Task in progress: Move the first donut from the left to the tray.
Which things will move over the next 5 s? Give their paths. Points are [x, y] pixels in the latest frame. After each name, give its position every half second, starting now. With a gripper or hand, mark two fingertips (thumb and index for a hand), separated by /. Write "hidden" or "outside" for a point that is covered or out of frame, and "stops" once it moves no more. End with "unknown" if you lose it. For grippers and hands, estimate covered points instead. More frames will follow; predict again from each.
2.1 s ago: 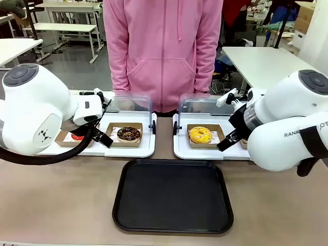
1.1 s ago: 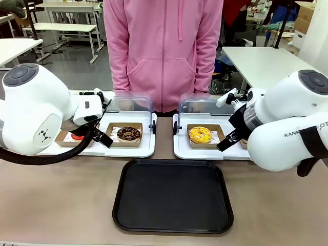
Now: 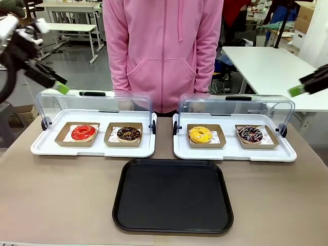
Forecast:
hand on the left: [132, 111]/[128, 117] [132, 111]/[128, 117] [132, 111]/[128, 117] [131, 111]/[127, 117] [131, 111]/[127, 117] [131, 111]/[127, 117] [131, 111]/[127, 117] [132, 111]/[128, 117] [132, 111]/[128, 117] [121, 103]/[118, 111] [69, 67]/[68, 80]
robot's left gripper: [66, 93]/[65, 83] [21, 86]/[29, 75] [7, 84]/[17, 73] [2, 86]/[12, 74] stops
robot's right gripper: [303, 83]/[292, 93] [325, 90]/[326, 103] outside outside stops

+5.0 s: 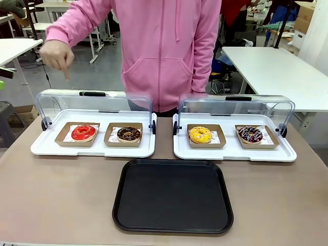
hand on the left: [69, 67]/[68, 80] [68, 76]/[66, 91] [68, 78]/[66, 93] [68, 78]/[67, 93] [69, 78]/[67, 94] [71, 79]/[67, 94] stops
robot's left gripper: [3, 87]/[13, 75] [3, 87]/[13, 75] [3, 87]/[13, 75] [3, 87]/[13, 75] [4, 87]/[13, 75] [21, 100]/[31, 87] [36, 127]/[46, 113] [41, 137]/[52, 123] [47, 140]/[58, 125] [56, 145]/[65, 129] [59, 147]/[68, 131]

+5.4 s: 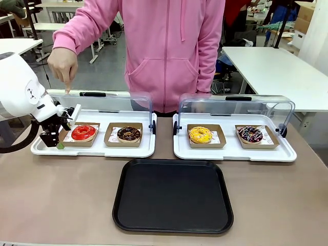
red donut in cardboard box: [78, 134] [78, 134] [79, 134] [80, 133] [81, 133] [83, 130] [87, 124] [96, 124] [114, 133] [131, 141] [142, 144]
robot's left gripper: [61, 148]/[69, 131] [62, 146]/[68, 133] [65, 144]/[67, 140] [66, 145]/[67, 143] [63, 144]/[64, 144] [65, 143]/[65, 143] [69, 134]/[70, 134] [79, 137]/[79, 136] [96, 144]/[96, 144] [112, 155]/[112, 154] [122, 156]/[122, 156]

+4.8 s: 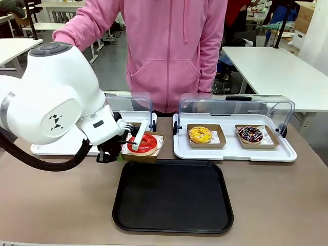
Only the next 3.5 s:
red donut in cardboard box: [142, 147] [149, 145] [166, 156] [173, 171] [173, 183] [175, 189] stops
robot's left gripper: [121, 158]/[122, 157] [122, 159]/[122, 158] [150, 169]/[150, 169] [157, 189]/[157, 188] [157, 202]/[157, 202] [158, 214]/[159, 205] [155, 219]/[158, 195] [155, 208]/[160, 180]

